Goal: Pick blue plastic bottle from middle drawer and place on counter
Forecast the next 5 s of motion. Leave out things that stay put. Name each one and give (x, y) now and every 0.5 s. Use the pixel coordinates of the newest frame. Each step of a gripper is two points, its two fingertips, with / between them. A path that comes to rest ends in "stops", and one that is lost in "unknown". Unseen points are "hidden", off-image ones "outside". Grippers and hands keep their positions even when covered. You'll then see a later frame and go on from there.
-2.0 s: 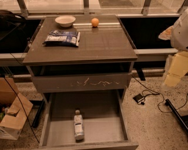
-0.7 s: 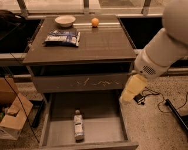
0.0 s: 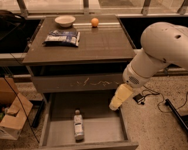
robot gripper with yellow fingers: (112, 109)/(117, 100) (101, 110)/(108, 103) (90, 115)/(100, 107) (81, 120)/(93, 112) (78, 122)/(91, 114) (73, 122)/(91, 114) (67, 121)/(95, 112) (64, 121)/(92, 117) (65, 123)/(91, 121) (68, 125)/(89, 124) (72, 128)/(83, 127)

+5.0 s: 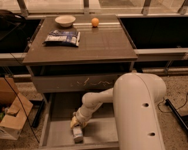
clear plastic bottle with blue label: (77, 128) (77, 127) (80, 122) (97, 107) (113, 93) (125, 81) (127, 73) (120, 56) (110, 42) (100, 33) (97, 33)
robot gripper with yellow fingers: (72, 128)/(83, 127) (71, 127)/(82, 126) (74, 122)/(83, 121) (89, 110)/(99, 106) (105, 98)/(115, 91) (116, 86)/(126, 79) (118, 78)/(128, 72) (112, 61)/(122, 55) (103, 47)/(112, 41) (94, 37)/(102, 32) (91, 37)/(99, 32)

